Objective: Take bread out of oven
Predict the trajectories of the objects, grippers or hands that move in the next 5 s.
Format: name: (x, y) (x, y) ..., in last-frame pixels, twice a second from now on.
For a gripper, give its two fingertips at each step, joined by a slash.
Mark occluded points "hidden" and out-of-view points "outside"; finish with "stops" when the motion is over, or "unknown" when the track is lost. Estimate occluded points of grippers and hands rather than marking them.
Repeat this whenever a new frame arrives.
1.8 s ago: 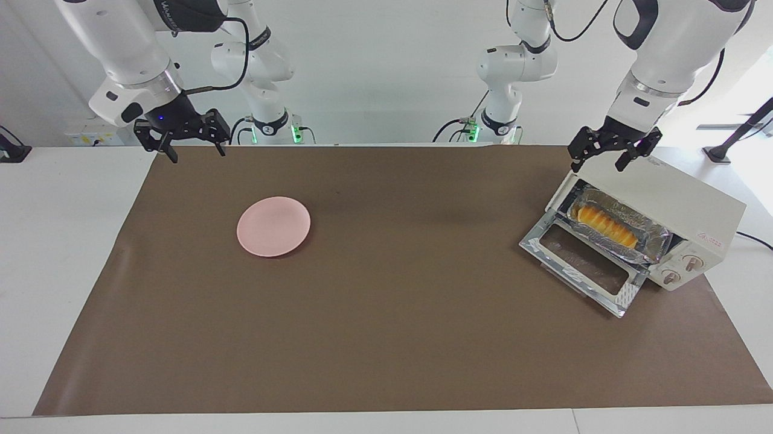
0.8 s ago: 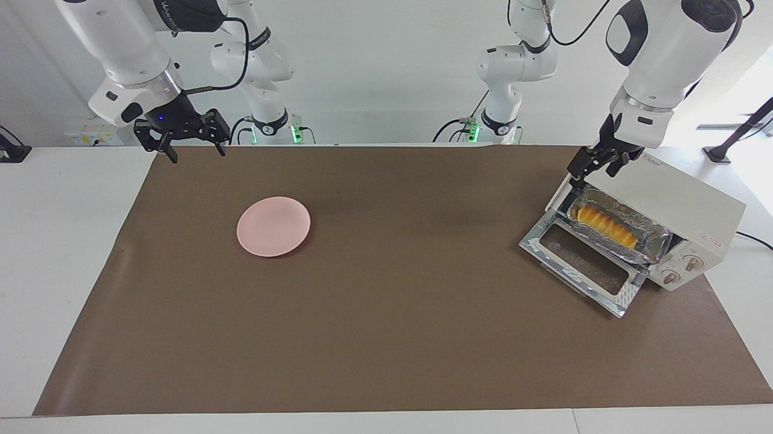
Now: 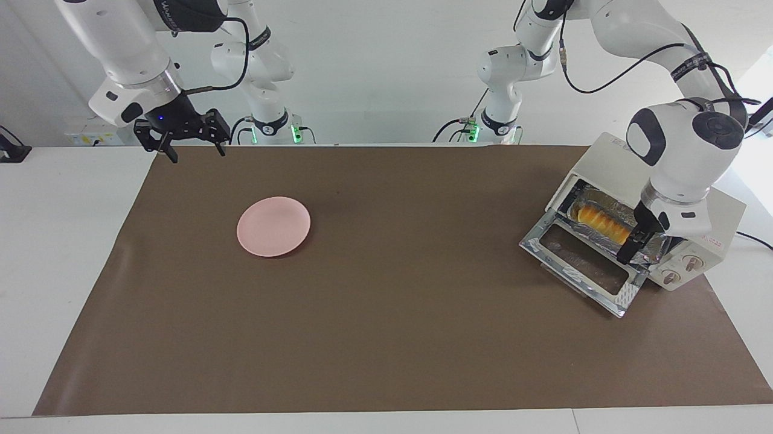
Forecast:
yellow ridged bread loaf: (606, 225) (606, 225) (606, 225) (603, 231) (579, 243) (465, 245) (405, 248) (400, 250) stops
silver foil tray: (616, 227) (616, 227) (616, 227) (614, 232) (591, 245) (472, 250) (410, 253) (407, 252) stops
robot's left gripper: (626, 261)/(645, 238) (611, 266)/(624, 241) (599, 267)/(612, 242) (599, 258)/(603, 251) (574, 263)/(574, 262) (436, 259)/(436, 259) (381, 257)/(381, 257) (381, 257)/(382, 257) (376, 260)/(392, 258) (444, 263)/(481, 254) (549, 203)/(590, 195)
robot's right gripper: (177, 159)/(221, 153) (177, 159)/(221, 153) (177, 159)/(221, 153) (177, 159)/(221, 153) (177, 159)/(221, 153) (177, 159)/(221, 153) (177, 159)/(221, 153) (177, 159)/(221, 153) (177, 159)/(221, 153) (182, 162)/(227, 155) (254, 199)/(295, 193)

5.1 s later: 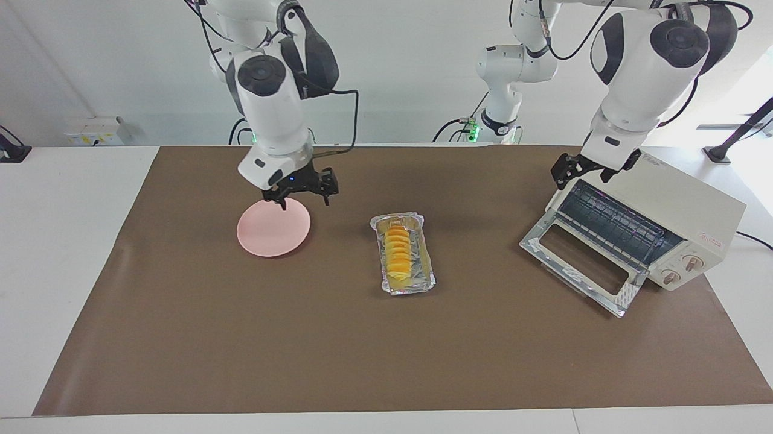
yellow ridged bread loaf: (397, 254) (397, 254) (400, 256) (399, 256) (399, 258) (357, 268) (313, 278) (263, 302) stops
silver foil tray: (402, 253) (402, 253) (405, 253) (405, 253) (402, 257) (359, 269) (314, 282) (265, 305) stops
robot's left gripper: (564, 185)/(605, 178) (565, 156)/(604, 151) (565, 157)/(605, 154) (560, 152)/(600, 149) stops
robot's right gripper: (285, 207)/(325, 203) (345, 236)/(381, 236) (358, 264)/(392, 263) (367, 269)/(389, 268) (381, 271)/(381, 271) (368, 270)/(368, 270) (290, 296)/(291, 296) (237, 322)/(238, 322) (235, 325)/(248, 322) (236, 314)/(270, 306) (251, 318)/(281, 310)

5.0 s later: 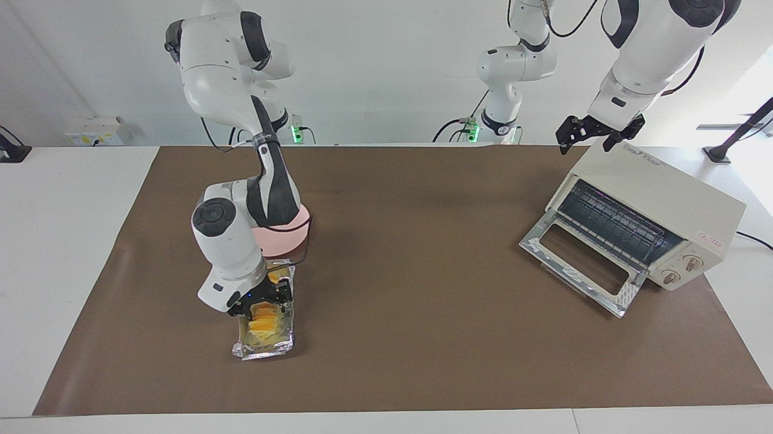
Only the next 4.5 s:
yellow ridged bread loaf: (265, 304) (268, 304) (263, 284) (263, 241) (272, 209) (278, 219) stops
robot's right gripper: (251, 318)/(281, 310) (261, 316)/(272, 313) (258, 292)/(262, 291) (258, 229)/(261, 228) (270, 205)/(272, 205) (279, 222)/(282, 221) (271, 224)/(287, 221) (238, 207)/(274, 198) (188, 162)/(230, 153) (181, 163)/(225, 155)

